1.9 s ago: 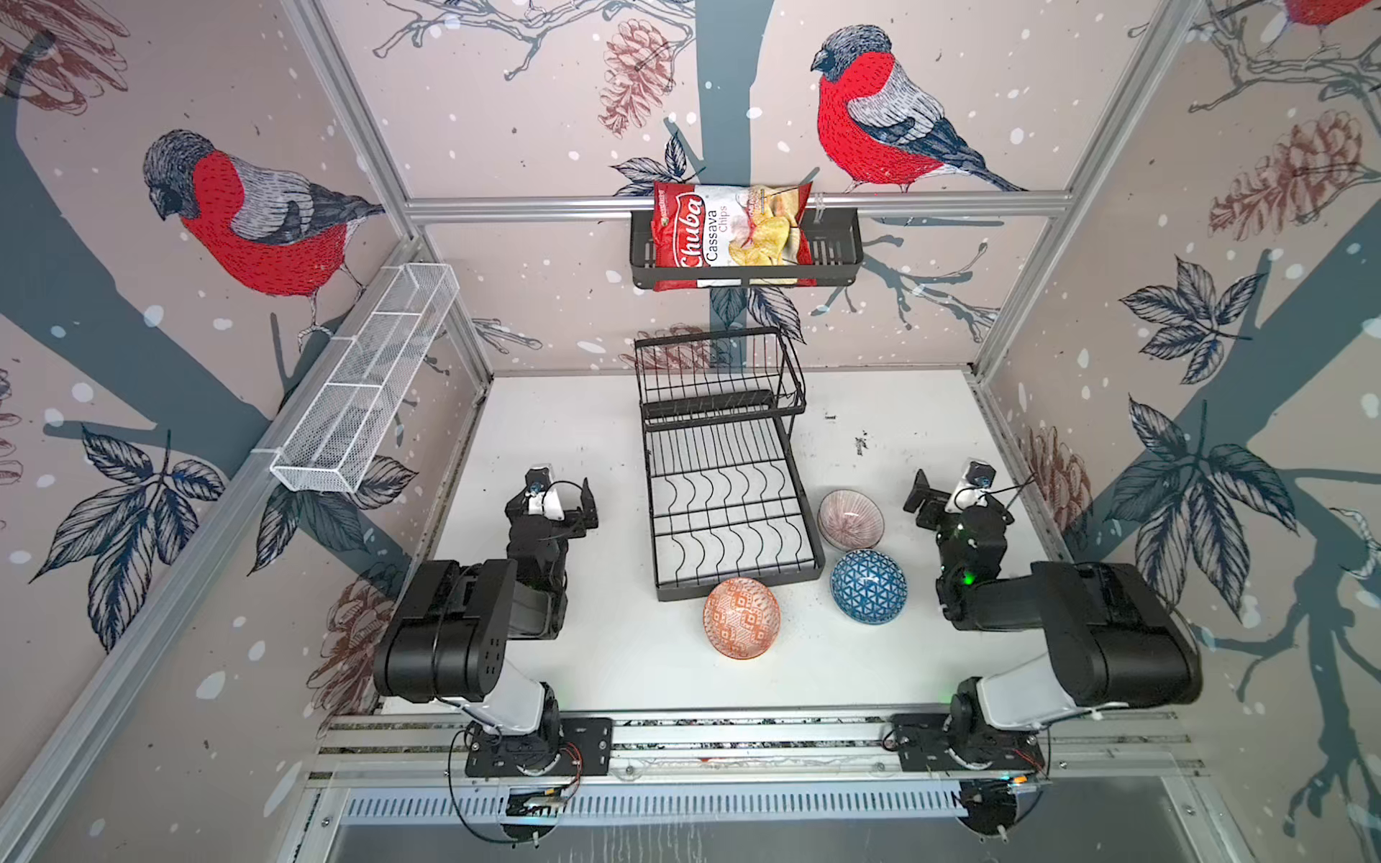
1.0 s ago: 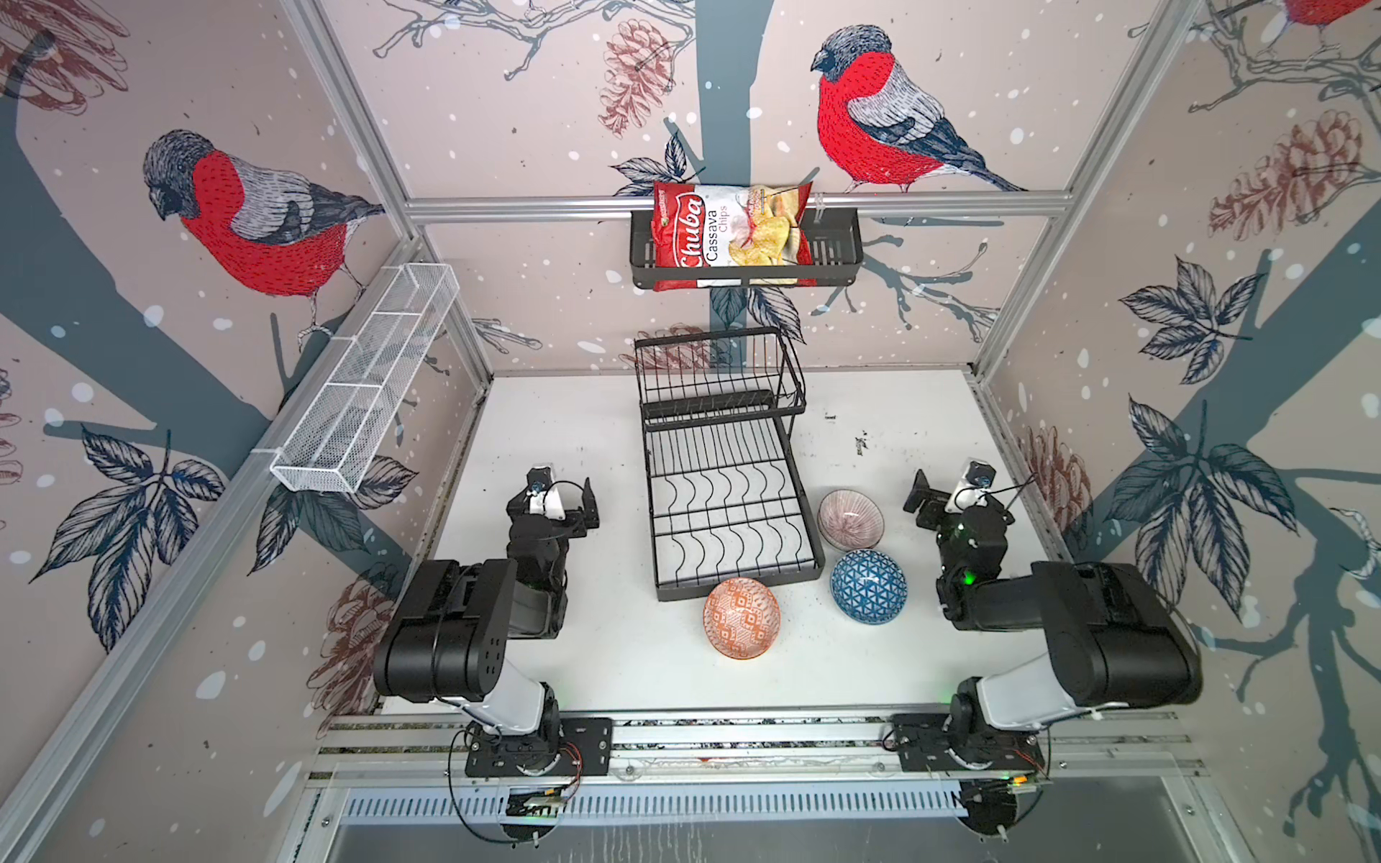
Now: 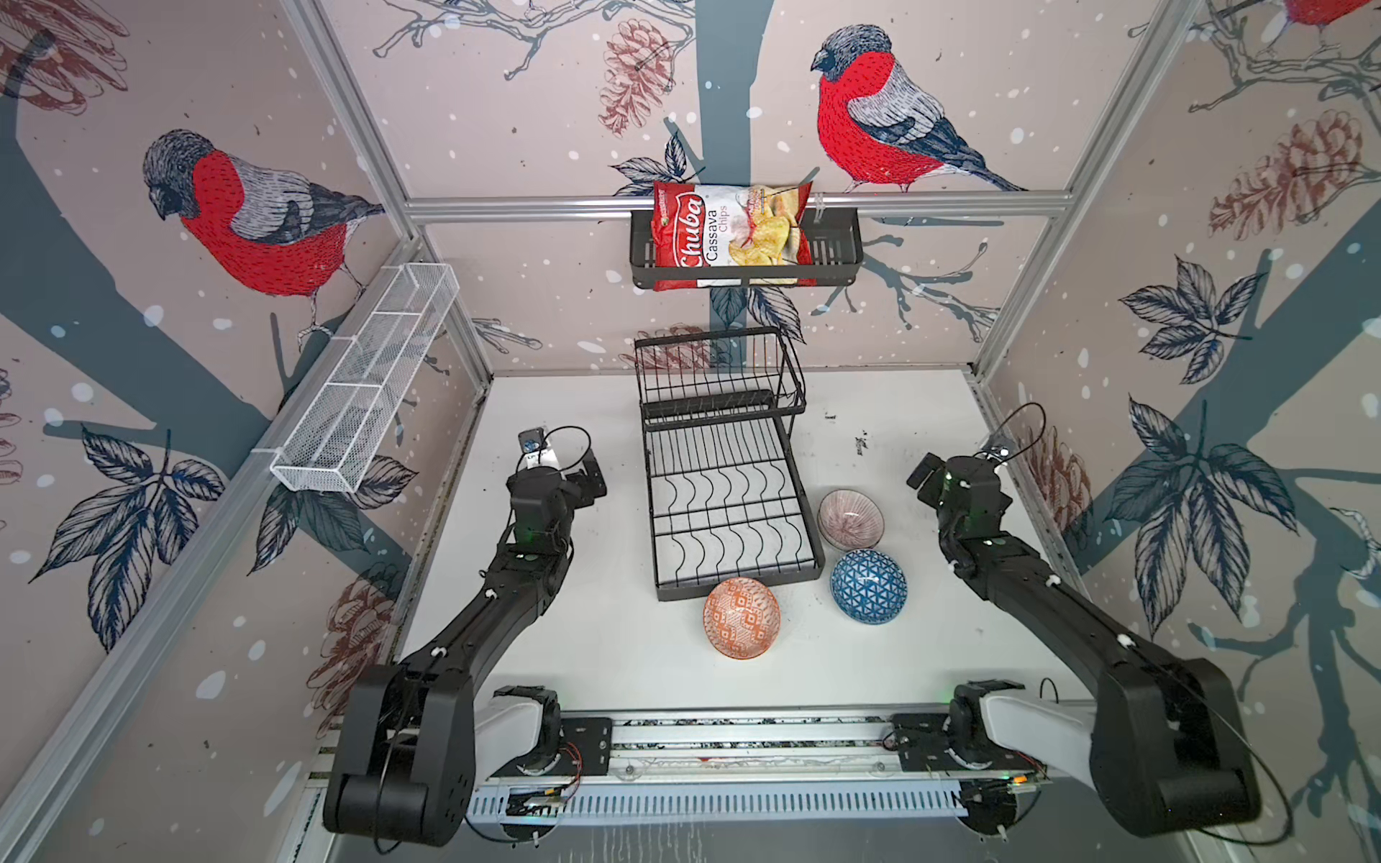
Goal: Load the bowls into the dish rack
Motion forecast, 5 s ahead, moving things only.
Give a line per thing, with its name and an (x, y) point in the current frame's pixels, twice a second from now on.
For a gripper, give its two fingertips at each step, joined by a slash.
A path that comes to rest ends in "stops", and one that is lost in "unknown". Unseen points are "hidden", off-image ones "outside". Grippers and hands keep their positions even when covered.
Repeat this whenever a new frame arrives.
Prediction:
orange patterned bowl with blue-white outside: (740, 617) (740, 617) (740, 617) (740, 617) (740, 617) (740, 617) (740, 617) (740, 617) (733, 614) (731, 606) (734, 583)
robot's left gripper: (537, 464)/(590, 452) (586, 496)/(636, 488) (620, 521)/(670, 517) (636, 543)/(687, 541) (638, 540)/(689, 536) (639, 537)/(689, 534) (638, 539)/(689, 536) (637, 540)/(687, 536) (635, 541)/(686, 537) (635, 543)/(686, 539) (638, 532)/(689, 528)
robot's right gripper: (929, 458)/(981, 487) (905, 476)/(957, 503) (866, 483)/(919, 502) (813, 520)/(869, 522) (783, 560)/(823, 552) (767, 589)/(794, 579) (761, 596)/(776, 590) (763, 593)/(770, 590) (763, 595)/(765, 594) (762, 591)/(765, 590) (764, 568)/(767, 567)

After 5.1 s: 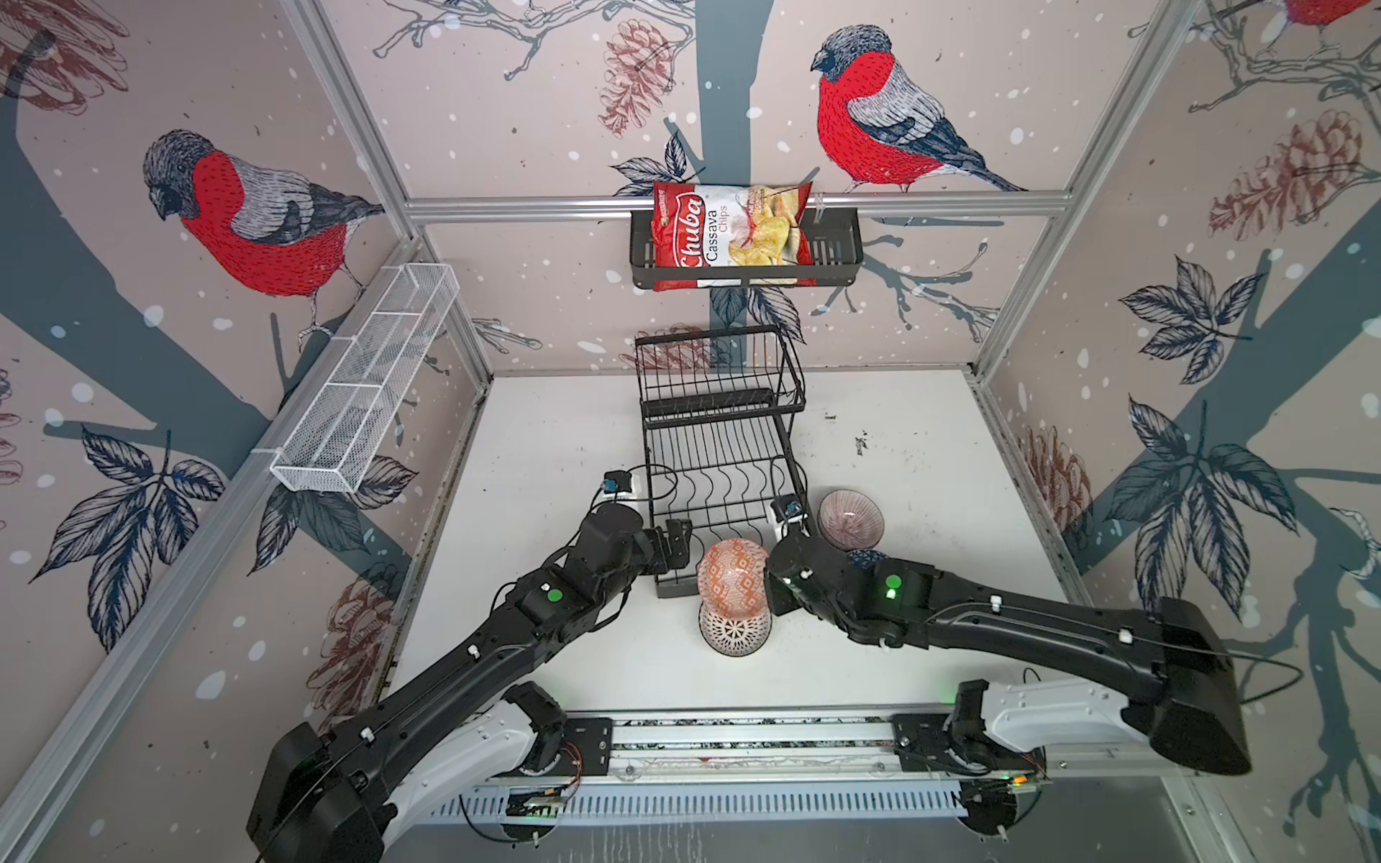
orange patterned bowl with blue-white outside: (736, 578) (740, 531) (732, 519) (725, 516) (719, 516) (710, 513) (708, 512) (708, 501) (712, 495) stops
robot's left gripper: (639, 528)/(690, 524) (659, 513)/(704, 509) (692, 517)/(719, 516) (686, 511)/(705, 510) (686, 513)/(695, 512) (684, 514)/(687, 514) (687, 510)/(690, 510) (689, 498)/(692, 498) (699, 494)/(701, 494) stops
robot's right gripper: (767, 562)/(770, 561) (773, 517)/(776, 516) (761, 504)/(764, 503) (752, 502)/(755, 501) (745, 501)/(747, 500) (733, 496)/(742, 493) (719, 503)/(764, 487) (728, 502)/(761, 488) (722, 506)/(748, 494) (716, 502)/(736, 493) (715, 499)/(734, 492)

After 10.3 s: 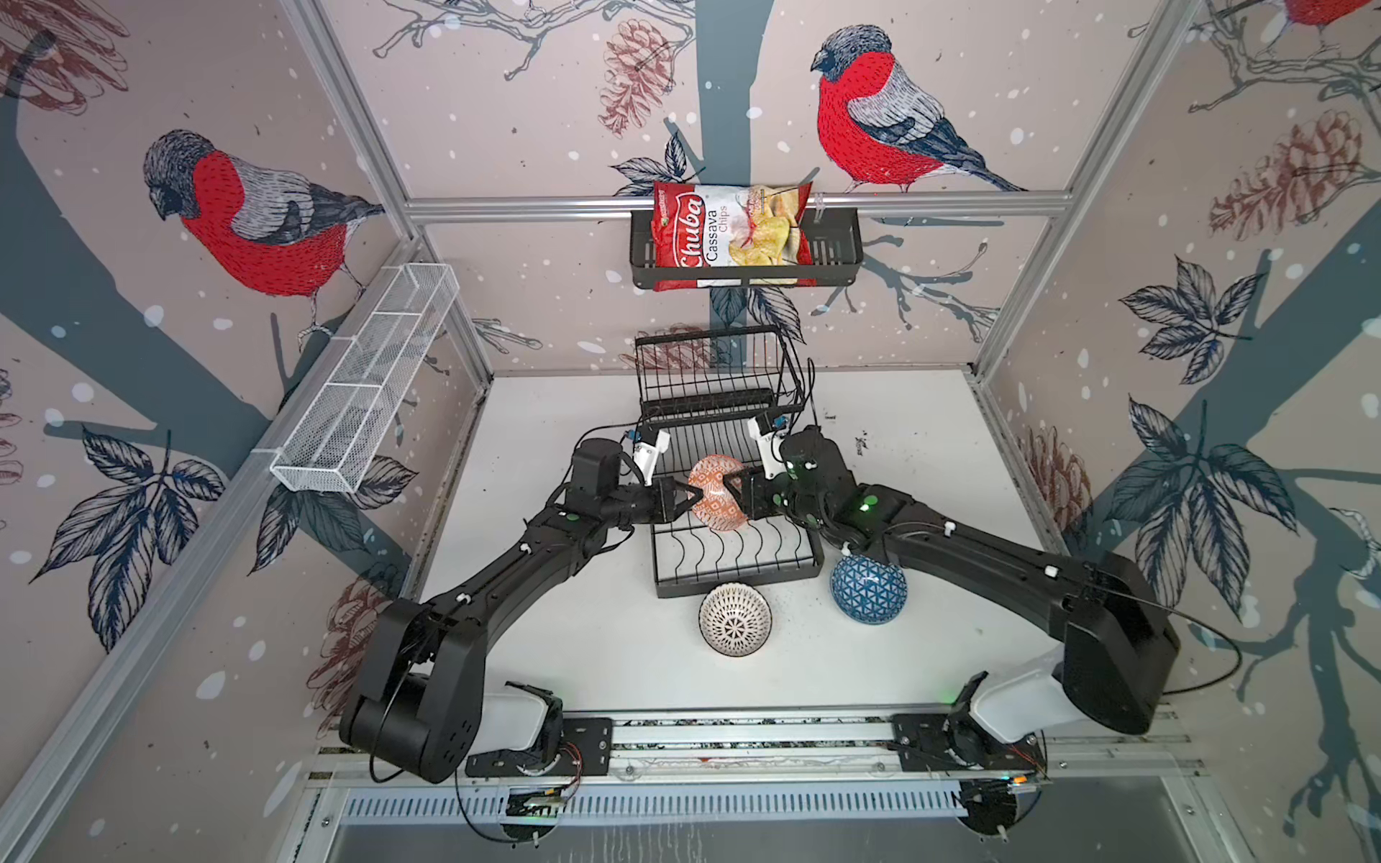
orange patterned bowl with blue-white outside: (721, 492) (716, 487) (719, 480) (723, 477) (723, 477) (722, 477) (721, 477) (721, 478) (732, 475) (748, 468) (739, 454)
robot's left gripper: (699, 493)/(702, 493) (702, 486)/(703, 486) (706, 478)/(707, 478) (708, 476)/(709, 476) (708, 476)/(709, 476) (708, 477)/(709, 477) (706, 475)/(708, 475) (704, 476)/(711, 476) (694, 474)/(715, 475) (650, 483)/(684, 479) (634, 498)/(672, 493)

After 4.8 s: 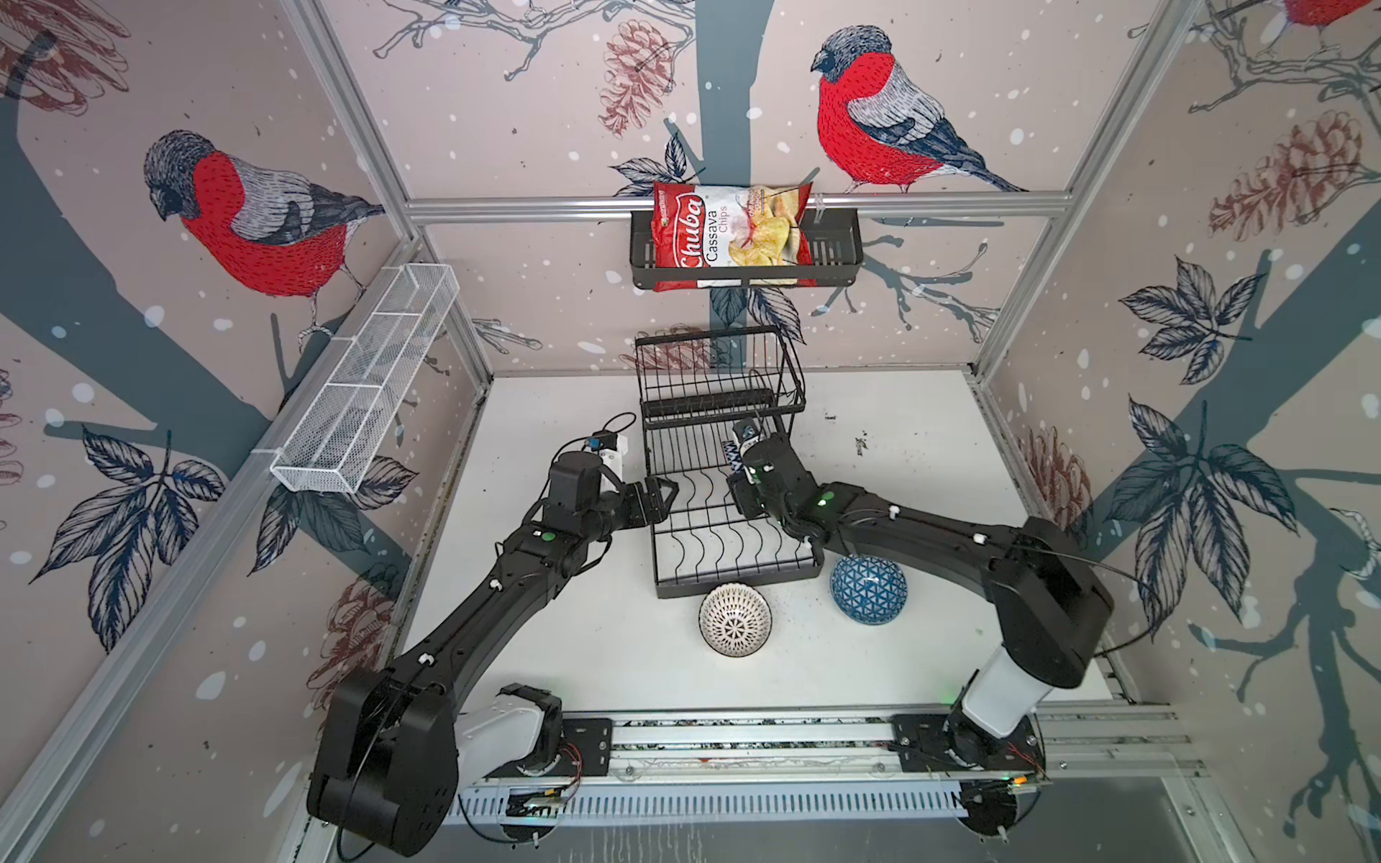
robot's right gripper: (731, 478)/(762, 463) (724, 470)/(751, 452) (729, 464)/(750, 444) (732, 445)/(749, 424) (731, 441)/(746, 420) (726, 446)/(747, 418) (724, 444)/(751, 413) (712, 445)/(742, 415) (703, 457)/(738, 427) (701, 476)/(743, 448) (721, 464)/(774, 447)

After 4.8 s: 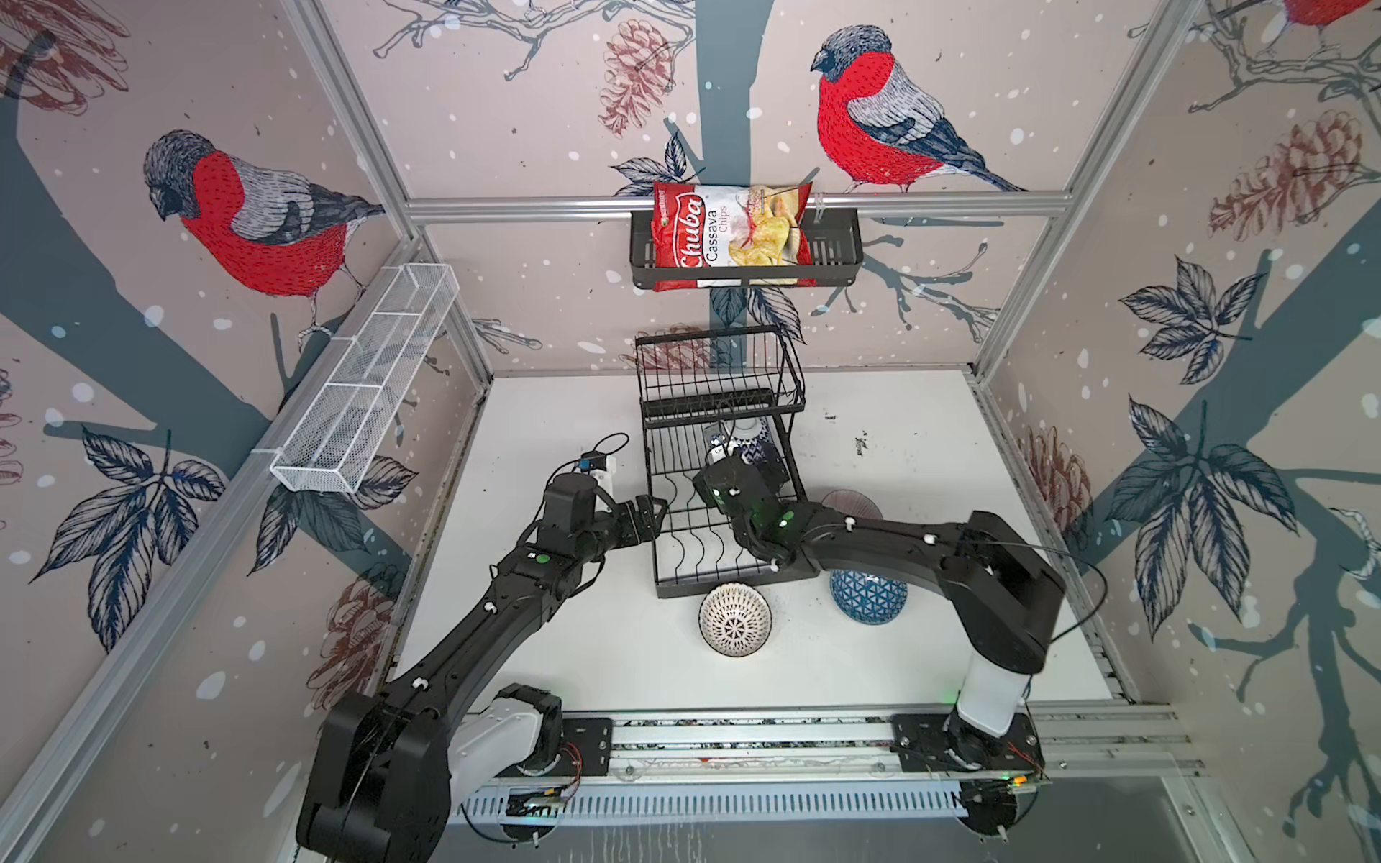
white bowl with brown lattice pattern: (734, 619) (734, 619) (734, 619) (735, 619) (740, 625) (744, 632) (727, 605) (703, 542) (700, 511) (701, 498) (703, 490)
robot's left gripper: (628, 512)/(666, 504) (648, 525)/(691, 523) (679, 586)/(722, 590) (695, 625)/(729, 629) (707, 631)/(721, 632) (716, 630)/(720, 631) (702, 602)/(706, 602) (683, 539)/(687, 539) (690, 506)/(693, 506) (694, 497)/(696, 497) (697, 486)/(699, 486)
robot's right gripper: (709, 465)/(759, 443) (741, 470)/(798, 459) (795, 487)/(855, 485) (824, 495)/(885, 498) (820, 498)/(880, 501) (815, 498)/(875, 501) (802, 481)/(859, 481) (786, 484)/(838, 476) (755, 496)/(797, 479) (737, 507)/(768, 483) (720, 512)/(747, 488)

